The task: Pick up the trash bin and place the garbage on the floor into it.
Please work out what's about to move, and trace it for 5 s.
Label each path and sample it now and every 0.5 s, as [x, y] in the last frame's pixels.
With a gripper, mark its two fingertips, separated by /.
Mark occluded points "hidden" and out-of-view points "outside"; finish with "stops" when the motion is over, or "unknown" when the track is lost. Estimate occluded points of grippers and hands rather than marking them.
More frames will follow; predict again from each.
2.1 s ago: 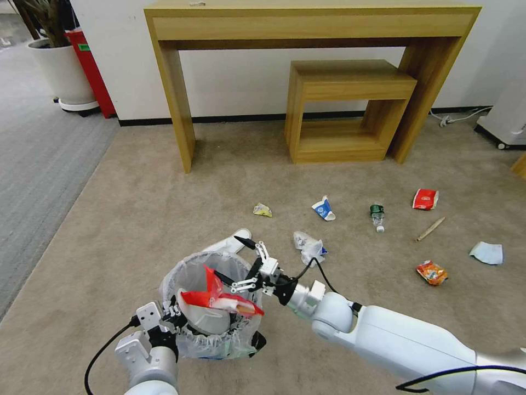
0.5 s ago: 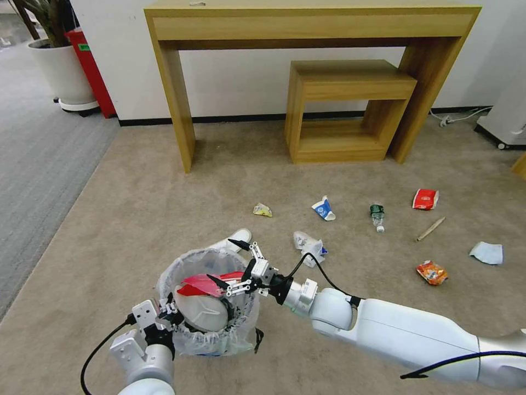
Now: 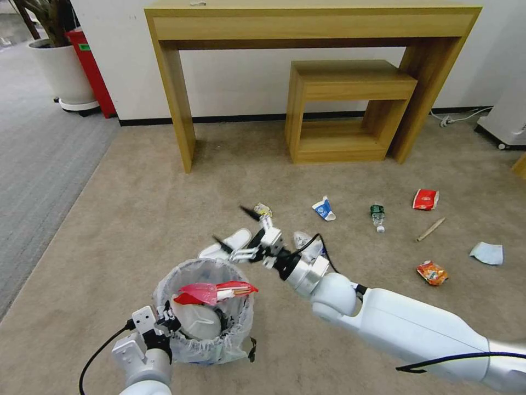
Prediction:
trash bin with white liner: [204, 312] [192, 314] [188, 316] [178, 312] [164, 306] [168, 310] stops
red plastic wrapper: [214, 293] [210, 316] [205, 318] [195, 314] [182, 308] [186, 313] [189, 311] stops
crumpled white plastic bag: [310, 249] [310, 249] [310, 249] [310, 249] [310, 249] [310, 249] [310, 249] [310, 249] [310, 249] [310, 249] [321, 251]
robot's left gripper: [168, 304]/[169, 304] [156, 305]/[157, 304] [160, 304]/[161, 304] [148, 306]/[149, 305] [125, 296]/[126, 296] [130, 300]/[131, 299] stops
robot's right gripper: [241, 209]/[215, 239] [325, 181]/[292, 194] [334, 188]/[301, 201] [378, 202]/[342, 210] [402, 210]/[364, 217] [411, 220]/[372, 224] [408, 225]/[370, 229] [405, 226]/[368, 230] [401, 229]/[365, 233] stops

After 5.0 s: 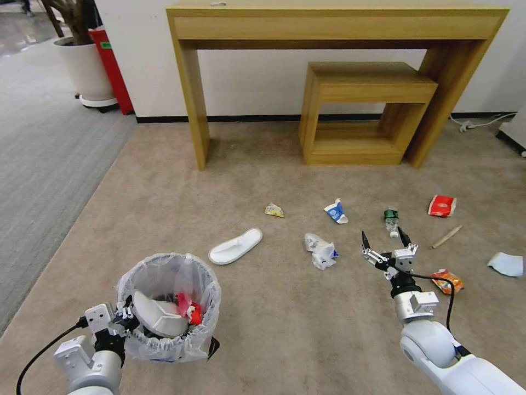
trash bin with white liner: [169, 308] [168, 307] [166, 306] [163, 305] [156, 302] [151, 300] [151, 301] [152, 301] [154, 302] stops
red plastic wrapper: [189, 309] [188, 308] [186, 307] [184, 306] [178, 303] [173, 301] [174, 301] [174, 302] [175, 302] stops
crumpled white plastic bag: [321, 251] [329, 253] [337, 256] [344, 260] [348, 272] [352, 283] [354, 289] [357, 298] [358, 301] [359, 304] [359, 305]
white slipper: [235, 247] [243, 246] [250, 246] [257, 247] [257, 258] [258, 267] [258, 272] [258, 280] [258, 283] [258, 285] [258, 287]
robot's left gripper: [130, 299]/[131, 299] [129, 298]/[130, 298] [128, 297]/[129, 296] [125, 298]/[126, 297] [115, 295]/[117, 295] [112, 295]/[113, 294] [112, 295]/[113, 294] [112, 296]/[114, 295] [113, 296]/[114, 296] [117, 297]/[118, 297] [120, 296]/[121, 296]
robot's right gripper: [399, 229]/[363, 233] [399, 229]/[363, 233] [398, 228]/[361, 233] [399, 225]/[362, 231] [398, 227]/[362, 233] [397, 227]/[361, 233] [396, 226]/[360, 232] [396, 227]/[360, 233] [396, 228]/[361, 234] [403, 241]/[370, 250] [426, 276]/[393, 287]

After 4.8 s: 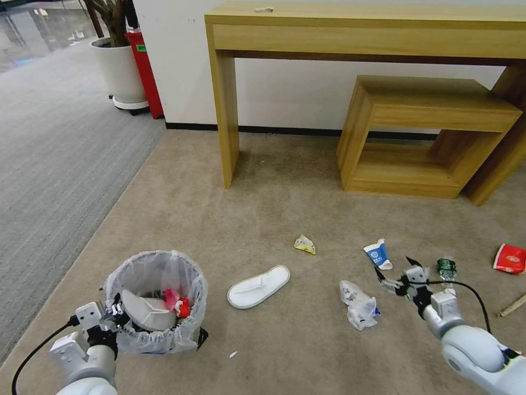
trash bin with white liner: [156, 303] [160, 302] [160, 305] [160, 306] [163, 304] [166, 302] [171, 303] [176, 304] [182, 304] [181, 298] [180, 292]
red plastic wrapper: [177, 303] [181, 303] [181, 306] [180, 307] [183, 305] [185, 302] [189, 302] [192, 303] [196, 303] [197, 297] [198, 291]
crumpled white plastic bag: [359, 305] [359, 305] [359, 305] [358, 305] [355, 305] [352, 305] [333, 287] [309, 266] [286, 244] [236, 246] [209, 248]
robot's left gripper: [118, 297]/[119, 296] [124, 296]/[125, 295] [124, 300]/[125, 299] [124, 301]/[125, 301] [129, 300]/[130, 299] [133, 300]/[134, 299] [134, 300]/[135, 300] [136, 300]/[137, 300] [150, 299]/[150, 299] [155, 293]/[156, 292] [140, 282]/[140, 282]
robot's right gripper: [406, 257]/[374, 267] [426, 291]/[394, 302] [372, 299]/[349, 317] [395, 291]/[372, 306] [385, 303]/[364, 317] [368, 306]/[351, 319] [356, 307]/[350, 312] [341, 297]/[341, 297] [299, 261]/[299, 261] [245, 267]/[245, 267] [237, 264]/[236, 264]

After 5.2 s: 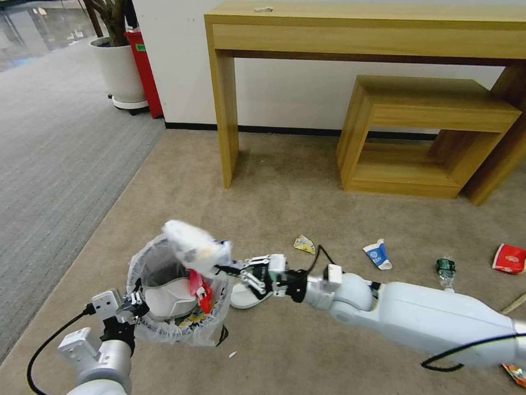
trash bin with white liner: [180, 290] [177, 291] [174, 291] [172, 293] [171, 296] [171, 297] [173, 296] [176, 297] [178, 297] stops
crumpled white plastic bag: [197, 248] [192, 269] [187, 290] [183, 302] [181, 305] [182, 305] [185, 305] [188, 305] [191, 305] stops
robot's left gripper: [141, 282]/[141, 282] [131, 282]/[132, 282] [132, 281]/[132, 281] [131, 290]/[131, 290] [130, 291]/[130, 290] [130, 289]/[130, 289] [131, 291]/[131, 291] [135, 291]/[136, 291] [139, 291]/[139, 290] stops
robot's right gripper: [220, 264]/[220, 264] [199, 280]/[199, 280] [200, 274]/[195, 294] [222, 238]/[208, 276] [254, 232]/[244, 265] [269, 246]/[269, 279] [277, 260]/[278, 292] [281, 264]/[281, 295] [273, 267]/[271, 297] [270, 274]/[266, 302] [268, 278]/[265, 305]

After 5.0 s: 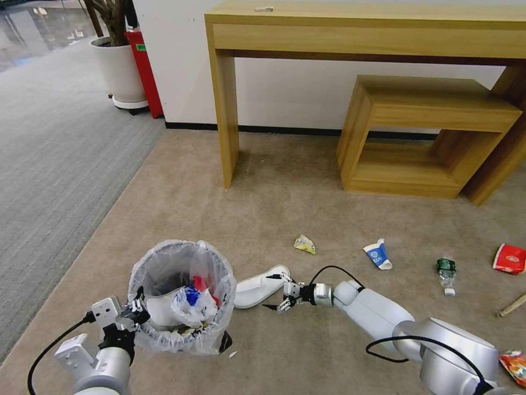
red plastic wrapper: [205, 292] [206, 291] [207, 291] [208, 290] [208, 290] [210, 288] [211, 287] stops
robot's left gripper: [142, 290]/[143, 290] [144, 290]/[144, 289] [144, 290]/[145, 289] [146, 289]/[146, 289] [146, 289]/[146, 289] [146, 287]/[147, 287] [147, 286]/[148, 286] [148, 286]/[148, 286] [149, 285]/[150, 285] stops
robot's right gripper: [268, 278]/[265, 305] [269, 285]/[266, 310] [270, 283]/[266, 307] [270, 272]/[265, 295] [266, 266]/[260, 288] [260, 269]/[255, 292] [257, 275]/[252, 298] [259, 279]/[254, 298] [259, 283]/[256, 294] [257, 287]/[255, 291] [258, 290]/[258, 290]

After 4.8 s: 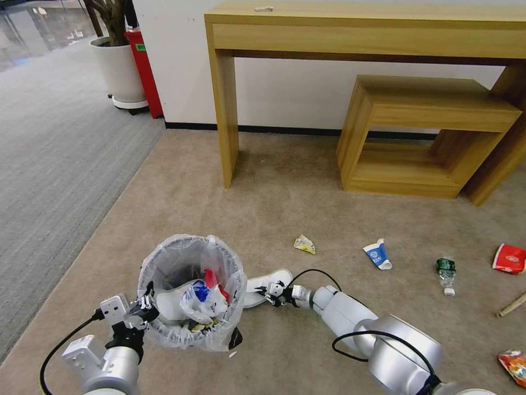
red plastic wrapper: [215, 285] [212, 289] [209, 293] [210, 295] [212, 293] [213, 291] hidden hidden hidden hidden hidden
crumpled white plastic bag: [204, 301] [201, 305] [199, 309] [200, 311] [202, 309] stops
white slipper: [260, 289] [261, 275] [263, 262] [255, 233] [219, 220] [184, 236] [168, 251] [162, 260] [161, 275] [169, 285] [172, 286]
robot's right gripper: [257, 290]/[257, 291] [256, 287]/[256, 287] [258, 267]/[257, 267] [269, 234]/[269, 234] [221, 220]/[221, 220] [193, 236]/[193, 236] [172, 255]/[172, 255] [165, 266]/[165, 266] [174, 263]/[169, 273] [181, 252]/[168, 278] [205, 221]/[186, 250]

